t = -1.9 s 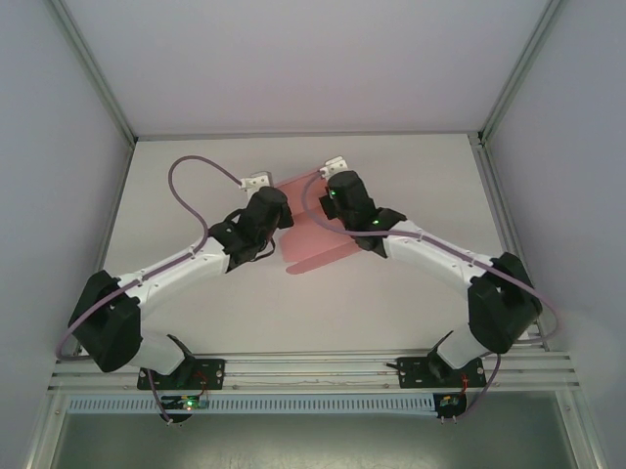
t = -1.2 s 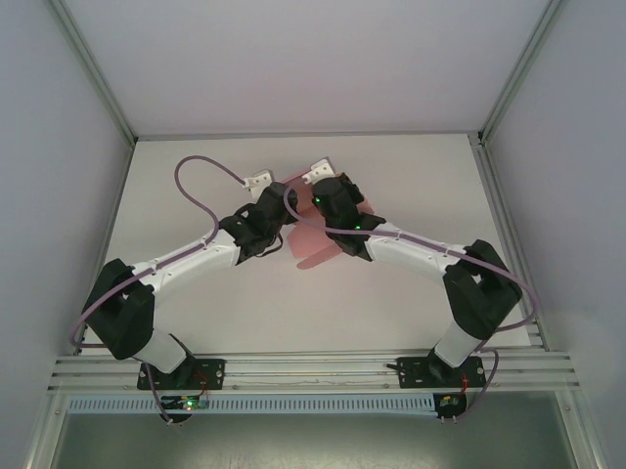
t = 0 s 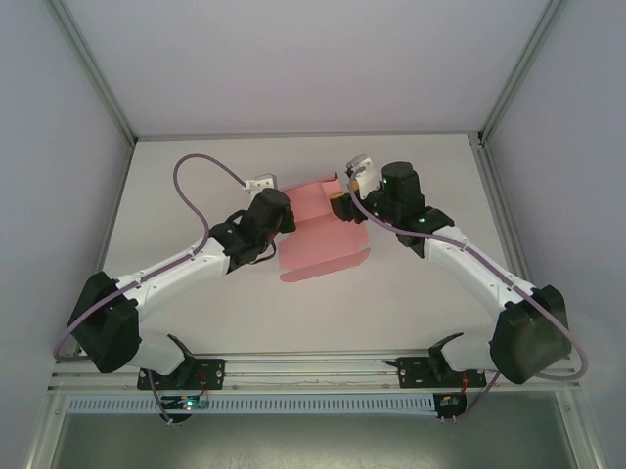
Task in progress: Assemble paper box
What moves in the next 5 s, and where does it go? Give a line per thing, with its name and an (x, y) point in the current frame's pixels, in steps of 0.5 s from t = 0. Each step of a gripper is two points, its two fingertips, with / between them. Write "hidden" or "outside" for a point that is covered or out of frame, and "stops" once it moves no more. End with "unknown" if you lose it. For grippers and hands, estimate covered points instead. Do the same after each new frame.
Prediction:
pink paper box: (320, 226) (325, 220) (336, 205) (339, 200) (332, 209) (330, 220) (289, 233) (274, 218) (289, 236) (303, 253) (315, 268)
robot's left gripper: (283, 205)/(284, 205) (285, 207)/(286, 207) (290, 200)/(292, 200) (293, 193)/(294, 193) (291, 204)/(292, 203) (290, 205)/(291, 205) (287, 186)/(288, 187) (314, 211)/(313, 212) (334, 262)/(327, 264) (346, 281)/(315, 289) (371, 251)/(344, 274)
robot's right gripper: (331, 196)/(346, 185) (339, 184)/(340, 184) (345, 168)/(346, 168) (345, 158)/(345, 158) (342, 177)/(343, 177) (339, 183)/(369, 166) (390, 170)/(422, 163) (412, 184)/(439, 189) (412, 187)/(429, 197) (411, 188)/(428, 197) (394, 209)/(417, 213)

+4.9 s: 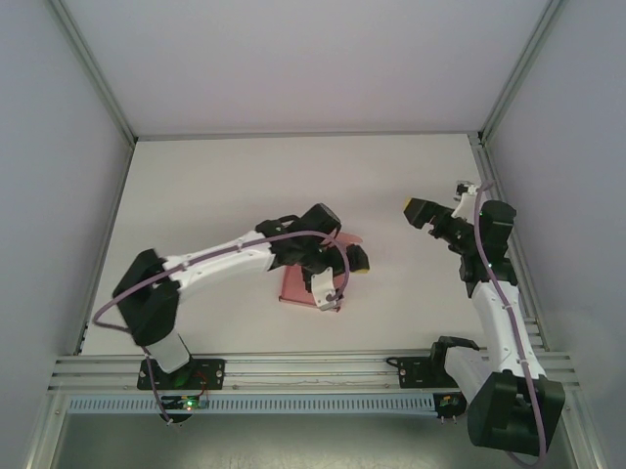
pink paper box: (315, 268) (315, 267) (315, 267) (314, 249) (305, 232) (298, 220) (299, 213) (304, 219) (313, 223) (322, 230) (322, 239)
robot's left gripper: (366, 271)/(334, 285) (237, 163)/(279, 181) (203, 232)/(239, 223) (203, 242)/(237, 230) (252, 233)/(275, 220) (288, 214)/(304, 207) (284, 214)/(302, 202) (279, 216)/(300, 203) (264, 228)/(293, 222) (212, 238)/(247, 229) (222, 234)/(256, 230)
robot's right gripper: (405, 200)/(425, 205) (343, 267)/(371, 264) (335, 281)/(352, 282) (339, 283)/(339, 283) (318, 218)/(318, 218) (314, 211)/(314, 211) (316, 203)/(316, 203) (314, 203)/(315, 202) (333, 209)/(333, 209) (347, 242)/(347, 242) (342, 252)/(353, 251)

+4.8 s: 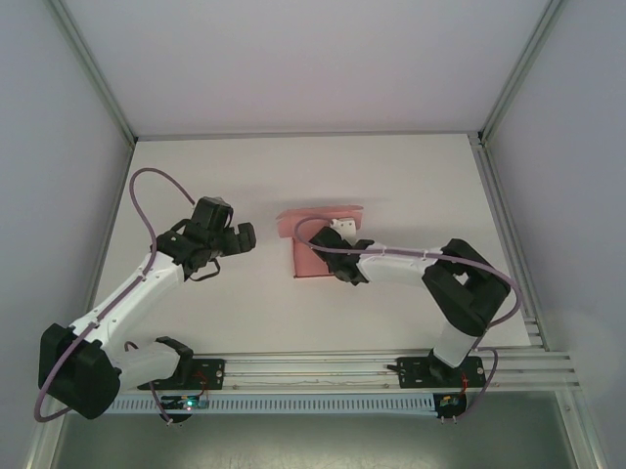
pink paper box: (321, 240) (324, 238) (323, 237) (322, 235) (319, 224) (320, 215) (318, 224) (316, 230) (314, 236) (311, 241) (312, 241)
robot's left gripper: (212, 240)/(248, 233) (240, 227)/(272, 229) (274, 210)/(298, 224) (288, 216)/(297, 226) (292, 211)/(292, 211) (291, 200)/(292, 200) (293, 208)/(294, 208) (294, 234)/(295, 234) (258, 228)/(292, 232) (262, 237)/(287, 226) (285, 241)/(295, 235)
robot's right gripper: (345, 251)/(346, 251) (339, 242)/(361, 240) (347, 226)/(365, 202) (349, 222)/(353, 213) (349, 210)/(349, 210) (341, 197)/(342, 197) (340, 208)/(340, 208) (342, 232)/(342, 232) (339, 236)/(339, 236) (337, 238)/(337, 238) (329, 246)/(342, 238)

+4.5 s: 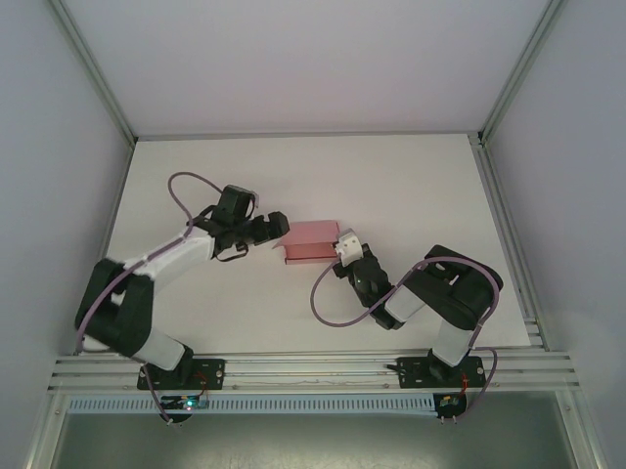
pink paper box: (311, 241) (312, 241) (313, 241) (312, 241) (311, 240) (310, 237) (313, 222) (325, 217) (331, 220) (326, 227) (318, 240)
robot's left gripper: (261, 236)/(287, 226) (286, 241)/(295, 235) (287, 242)/(295, 237) (285, 241)/(292, 237) (284, 241)/(290, 238) (283, 240)/(288, 237) (272, 214)/(295, 212) (311, 209)/(324, 248) (309, 206)/(316, 234) (312, 214)/(316, 229) (308, 230)/(312, 244)
robot's right gripper: (337, 238)/(338, 238) (329, 246)/(341, 238) (341, 267)/(370, 249) (335, 235)/(360, 234) (323, 239)/(345, 244) (318, 231)/(329, 237) (326, 215)/(331, 218) (341, 209)/(345, 218) (341, 214)/(344, 225) (339, 206)/(347, 232) (380, 178)/(401, 192)

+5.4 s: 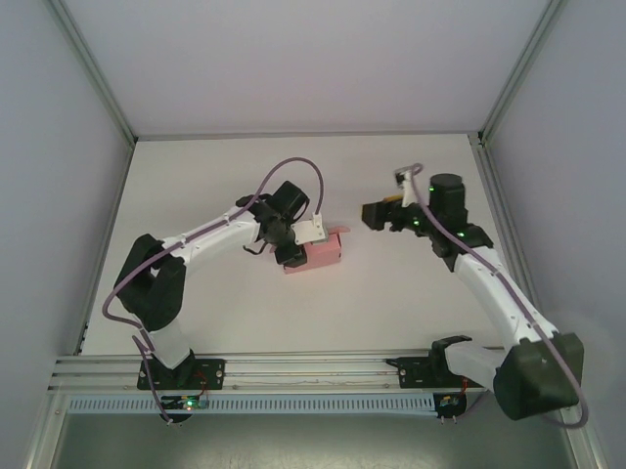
robot's left gripper: (301, 246)/(304, 259) (301, 248)/(304, 260) (301, 249)/(304, 261) (301, 247)/(305, 259) (301, 246)/(305, 258) (295, 219)/(313, 249) (279, 238)/(282, 241) (285, 236)/(285, 236) (287, 232)/(287, 232) (288, 234)/(288, 234) (276, 255)/(290, 255)
robot's right gripper: (360, 207)/(381, 200) (336, 233)/(344, 224) (336, 235)/(337, 235) (333, 232)/(333, 232) (336, 233)/(336, 233) (338, 235)/(339, 235) (336, 234)/(336, 234) (338, 236)/(338, 236) (339, 238)/(339, 238) (339, 238)/(339, 238) (336, 248)/(336, 248)

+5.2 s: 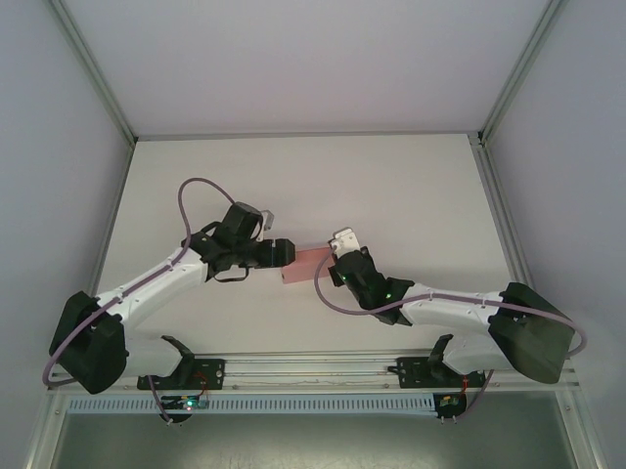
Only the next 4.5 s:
pink paper box: (309, 264) (307, 267) (308, 267) (309, 272) (311, 279) (307, 278) (309, 276) (314, 276) (315, 262) (323, 243)
robot's left gripper: (270, 255)/(294, 253) (267, 261)/(291, 247) (282, 261)/(292, 254) (282, 254)/(290, 250) (287, 257)/(293, 256) (285, 256)/(290, 255) (286, 248)/(290, 249) (292, 249)/(296, 250) (277, 251)/(299, 255) (212, 244)/(247, 235)
robot's right gripper: (336, 250)/(336, 250) (335, 250)/(335, 250) (335, 253)/(336, 253) (329, 269)/(354, 255) (324, 269)/(348, 255) (324, 273)/(340, 263) (320, 268)/(338, 255) (299, 271)/(319, 245) (316, 277)/(323, 265) (331, 242)/(332, 229)

